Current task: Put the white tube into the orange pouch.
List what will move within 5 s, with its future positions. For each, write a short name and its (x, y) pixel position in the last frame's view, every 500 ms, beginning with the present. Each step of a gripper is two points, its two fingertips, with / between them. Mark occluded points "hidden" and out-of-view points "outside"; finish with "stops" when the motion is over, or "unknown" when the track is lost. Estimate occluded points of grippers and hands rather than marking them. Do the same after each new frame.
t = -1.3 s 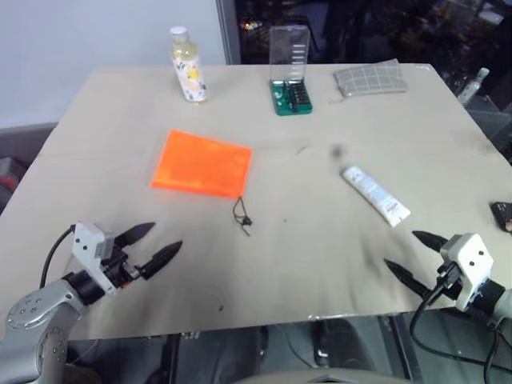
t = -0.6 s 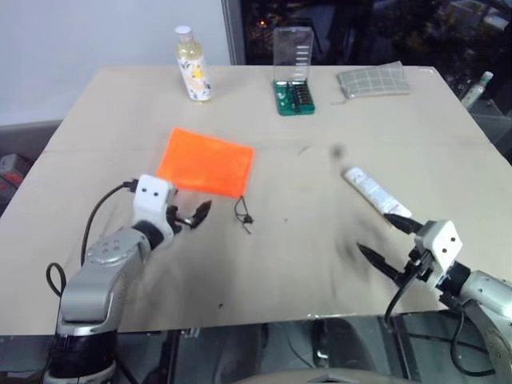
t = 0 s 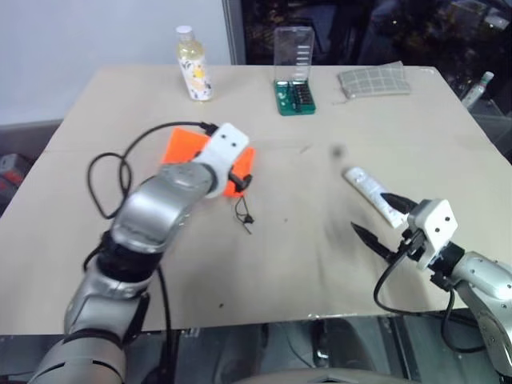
orange drawstring pouch: (204, 163) (204, 163) (204, 163) (204, 163) (207, 165) (231, 172) (250, 177) (254, 178) (254, 179) (256, 181) (257, 183)
white tube: (376, 196) (376, 196) (376, 196) (376, 196) (376, 196) (376, 196) (376, 195) (356, 198) (313, 208) (306, 206) (294, 198)
left gripper: (213, 166)/(251, 176) (214, 167)/(249, 179) (215, 168)/(248, 182) (214, 169)/(243, 186) (220, 169)/(232, 176) (233, 169)/(237, 172) (252, 169)/(254, 171) (261, 166)/(263, 168) (258, 169)/(260, 172) (261, 180)/(263, 182) (266, 183)/(267, 185)
right gripper: (350, 222)/(380, 194) (352, 221)/(382, 192) (354, 220)/(384, 191) (355, 220)/(386, 190) (356, 220)/(387, 192) (346, 222)/(376, 194) (351, 214)/(376, 198) (347, 211)/(363, 203) (315, 221)/(325, 213) (308, 215)/(316, 209) (295, 204)/(302, 199)

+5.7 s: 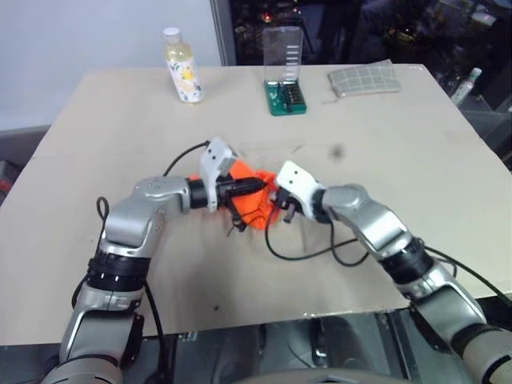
orange drawstring pouch: (243, 191) (249, 192) (258, 191) (263, 191) (265, 190) (266, 188) (262, 191) (274, 174) (282, 180) (283, 187) (282, 191)
white tube: (257, 192) (255, 191) (262, 191) (270, 190) (273, 187) (274, 186) (273, 188) hidden hidden hidden hidden
left gripper: (266, 182)/(268, 185) (274, 182)/(276, 184) (278, 177)/(280, 179) (290, 174)/(291, 177) (294, 171)/(296, 174) (292, 167)/(294, 170) (284, 179)/(286, 181) (286, 151)/(290, 159) (297, 134)/(304, 144) (308, 132)/(312, 141) (312, 142)/(313, 146)
right gripper: (271, 197)/(276, 191) (264, 206)/(274, 198) (265, 223)/(282, 211) (277, 233)/(287, 226) (270, 218)/(277, 212) (280, 217)/(283, 214) (311, 163)/(313, 159) (316, 80)/(317, 76) (311, 108)/(313, 105) (317, 124)/(319, 121) (313, 138)/(314, 135)

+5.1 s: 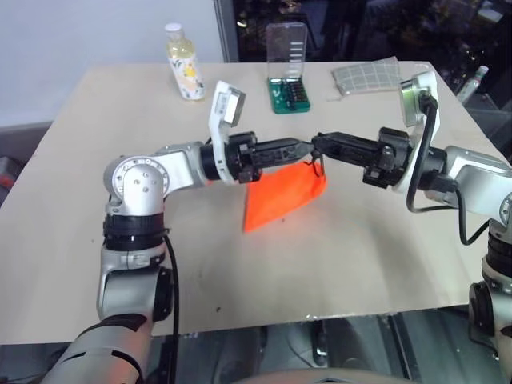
orange drawstring pouch: (282, 191) (280, 193) (280, 195) (280, 195) (285, 197) (283, 197) (286, 197) (287, 197) (288, 197) (291, 198) (292, 200)
left gripper: (313, 145)/(314, 147) (312, 150)/(316, 156) (310, 153)/(318, 164) (310, 154)/(316, 163) (321, 140)/(322, 143) (329, 127)/(330, 130) (326, 142)/(327, 145) (326, 140)/(327, 143) (330, 143)/(331, 146) (329, 151)/(330, 154) (328, 157)/(329, 161)
right gripper: (311, 142)/(313, 138) (307, 147)/(309, 144) (305, 151)/(306, 148) (306, 151)/(307, 148) (311, 172)/(322, 158) (308, 170)/(321, 162) (307, 161)/(311, 158) (317, 167)/(319, 164) (333, 160)/(335, 157) (358, 126)/(360, 123) (347, 138)/(352, 134)

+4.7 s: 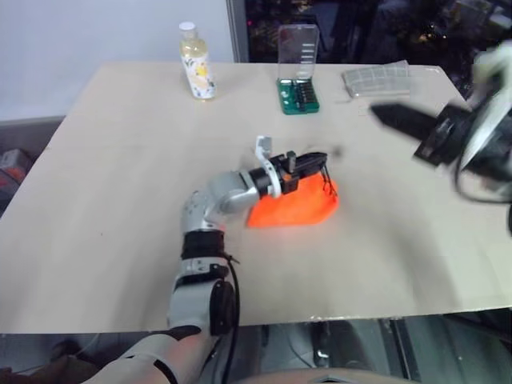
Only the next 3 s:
orange drawstring pouch: (293, 199) (292, 200) (289, 193) (290, 170) (299, 167) (303, 170) (304, 169)
left gripper: (326, 154)/(327, 158) (330, 159)/(331, 163) (333, 154)/(334, 157) (328, 124)/(329, 128) (335, 145)/(336, 149) (291, 179)/(302, 190) (230, 186)/(247, 203)
right gripper: (370, 109)/(371, 106) (333, 158)/(339, 152) (322, 156)/(329, 150) (350, 83)/(351, 80) (369, 133)/(371, 129) (384, 218)/(402, 202) (388, 242)/(419, 215)

